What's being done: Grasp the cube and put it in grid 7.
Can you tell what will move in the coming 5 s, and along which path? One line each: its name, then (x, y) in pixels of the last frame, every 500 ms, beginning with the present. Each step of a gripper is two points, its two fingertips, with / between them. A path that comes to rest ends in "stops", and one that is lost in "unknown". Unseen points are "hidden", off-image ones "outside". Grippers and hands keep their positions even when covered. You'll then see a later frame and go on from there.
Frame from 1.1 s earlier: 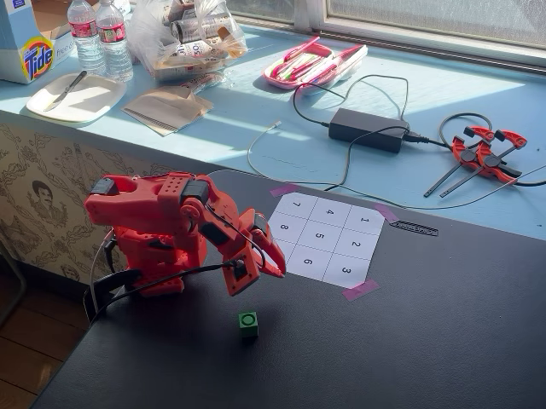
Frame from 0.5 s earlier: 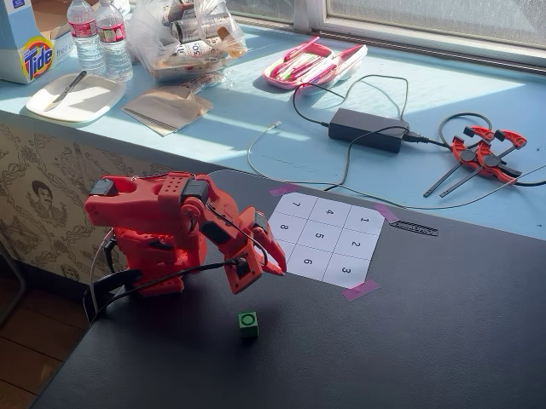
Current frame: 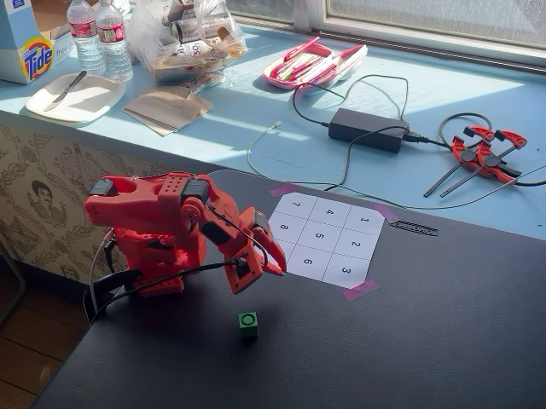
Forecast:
green cube: (248, 325) (248, 325) (248, 325) (248, 325) (249, 327) (248, 328) (250, 318) (285, 253) (307, 163) (303, 171) (290, 194)
red robot gripper: (283, 275)/(286, 272) (283, 275)/(286, 272) (279, 278)/(282, 274) (267, 292)/(275, 286) (251, 312)/(268, 303) (238, 328)/(260, 318) (241, 319)/(259, 313) (276, 257)/(293, 245) (302, 171)/(311, 155) (298, 179)/(304, 164) (287, 200)/(291, 187)

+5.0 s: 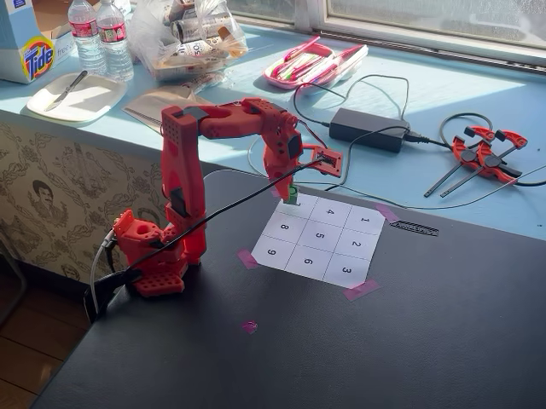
red robot gripper: (287, 200)/(291, 187) (288, 205)/(291, 191) (293, 198)/(296, 181) (298, 195)/(302, 189) (260, 249)/(264, 245) (266, 279)/(269, 276) (265, 289)/(268, 286) stops

